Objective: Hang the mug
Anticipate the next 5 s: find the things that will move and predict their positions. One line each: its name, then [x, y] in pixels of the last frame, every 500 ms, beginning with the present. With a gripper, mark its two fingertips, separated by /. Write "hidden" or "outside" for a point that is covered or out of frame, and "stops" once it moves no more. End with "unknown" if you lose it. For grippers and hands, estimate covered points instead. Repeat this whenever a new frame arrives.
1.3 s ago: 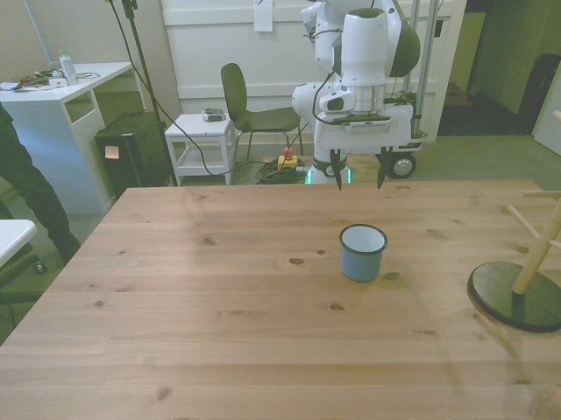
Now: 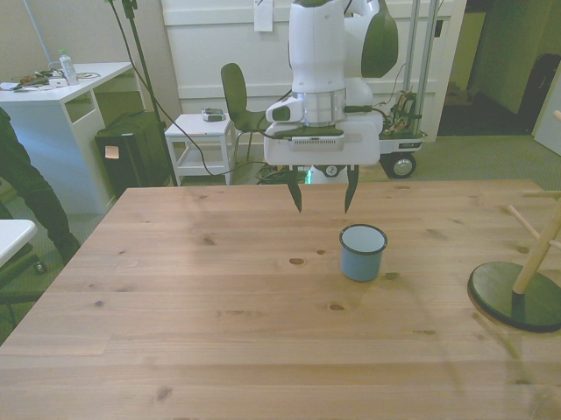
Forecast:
blue enamel mug: [363, 253] [363, 253] [363, 253] [363, 253] [363, 253] [363, 253] [361, 254] [358, 250] [360, 204] [388, 165] [412, 162]
gripper: [302, 206]/[343, 207] [316, 228]/[357, 229] [322, 245]/[364, 247] [324, 253]/[365, 256] [322, 255]/[363, 259] [326, 256]/[356, 260] [330, 260]/[343, 261] [335, 252]/[336, 252] [335, 207]/[335, 207] [356, 162]/[356, 162] [380, 144]/[381, 144]

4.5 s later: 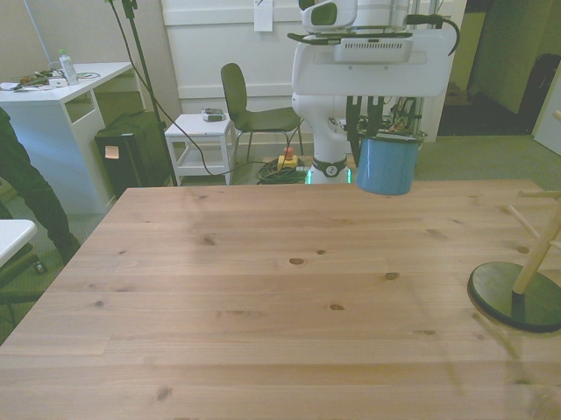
blue enamel mug: [388, 165] [412, 162] [435, 159] [456, 159] [473, 164] [482, 171] [489, 178] [517, 190] [550, 198] [538, 207] [526, 216]
gripper: [356, 162]/[356, 162] [380, 144]/[381, 144] [408, 147]/[408, 147] [421, 156]/[421, 156] [441, 161]/[441, 161] [450, 167]/[450, 167] [457, 174]/[457, 174] [485, 186]/[485, 186] [516, 192]/[516, 192] [530, 198]/[530, 198] [525, 204]/[525, 204]

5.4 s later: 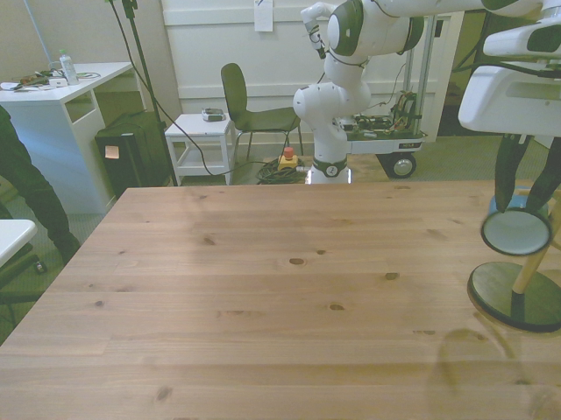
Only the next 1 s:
blue enamel mug: [516, 224] [526, 231] [531, 234]
gripper: [512, 204]/[523, 205] [449, 187]/[493, 190] [389, 191]/[427, 192]

